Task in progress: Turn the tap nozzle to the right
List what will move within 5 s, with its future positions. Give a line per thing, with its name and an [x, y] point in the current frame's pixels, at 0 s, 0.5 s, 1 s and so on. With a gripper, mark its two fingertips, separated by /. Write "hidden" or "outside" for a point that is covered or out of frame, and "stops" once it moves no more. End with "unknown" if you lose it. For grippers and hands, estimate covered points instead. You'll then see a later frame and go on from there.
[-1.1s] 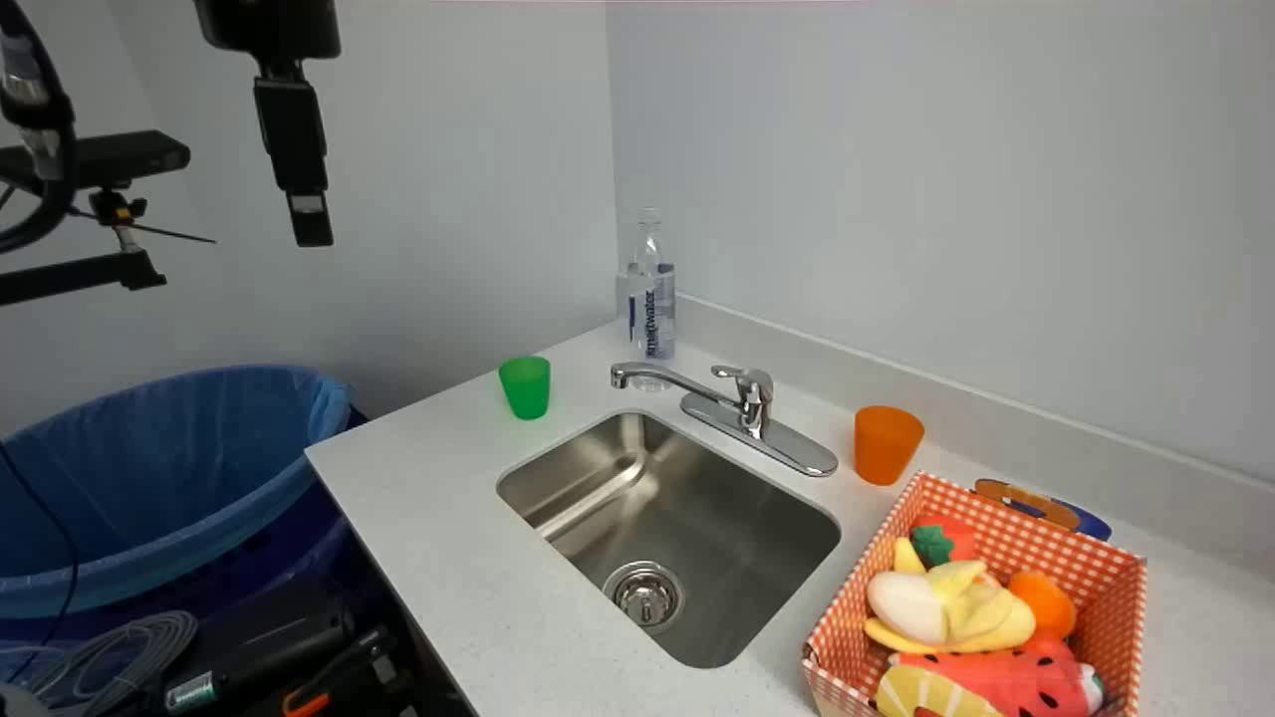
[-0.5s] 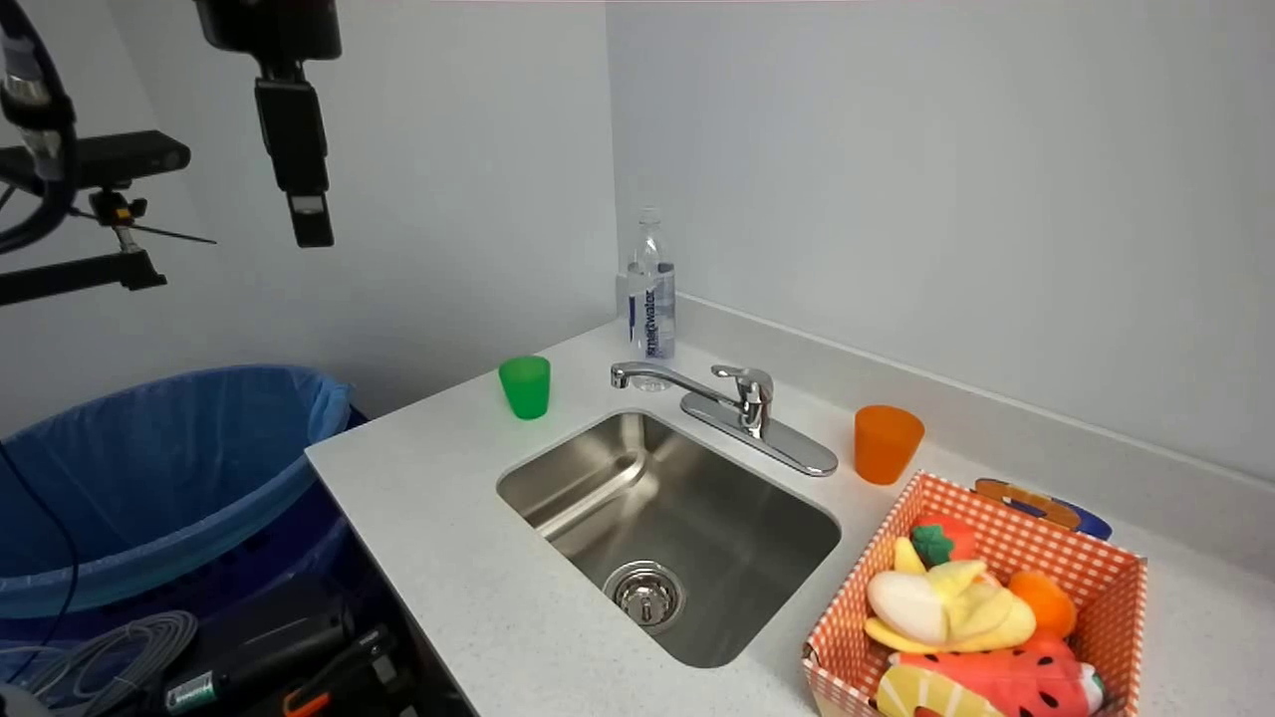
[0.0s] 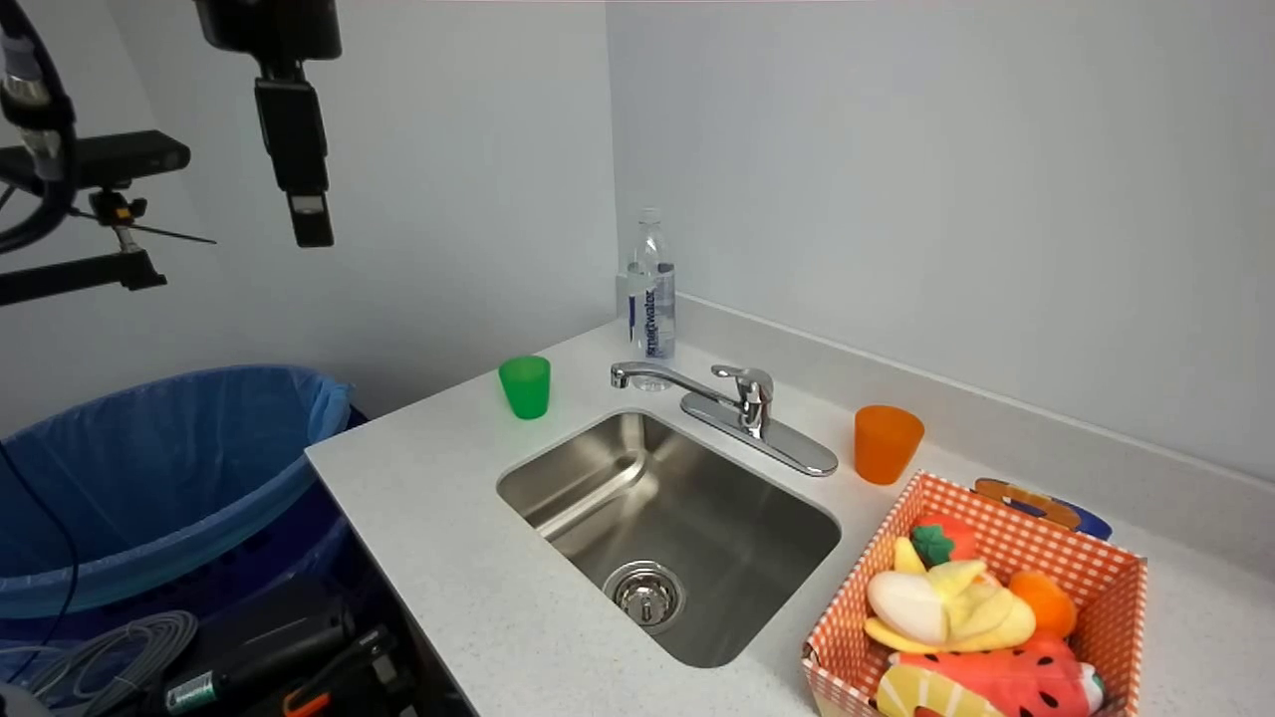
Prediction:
gripper: [318, 244]/[313, 210] [321, 247]/[316, 213] [381, 272]/[370, 236] [479, 311]/[460, 276] [561, 324]/[535, 295] [580, 319]/[553, 292] [584, 319]/[556, 291] [598, 324]/[570, 296] [629, 353]/[602, 328] [641, 359]/[627, 345] [652, 364]/[652, 364]

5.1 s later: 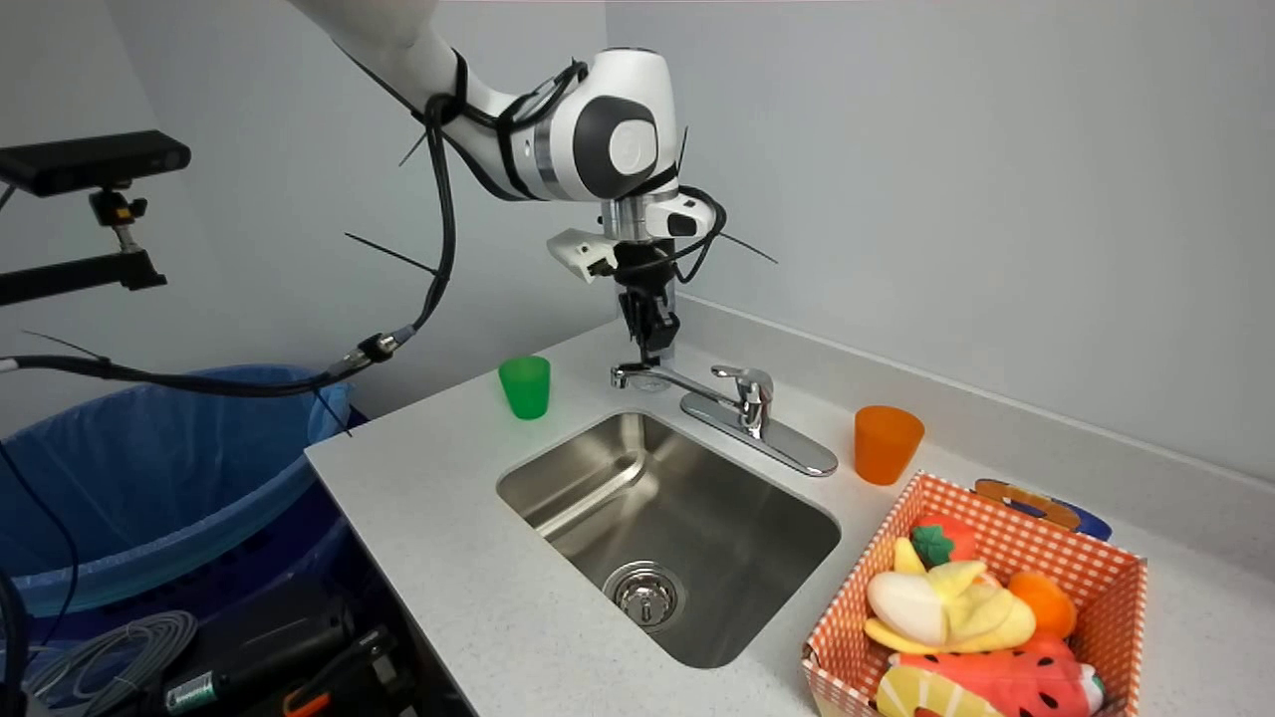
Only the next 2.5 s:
chrome tap nozzle: [675, 384] [687, 393] [718, 411] [755, 423] [770, 426] [775, 426]
gripper: [652, 371]/[652, 371] [659, 383]/[659, 383] [699, 410]/[699, 410] [742, 438]/[741, 438] [769, 451]/[769, 451] [769, 356]/[768, 356]

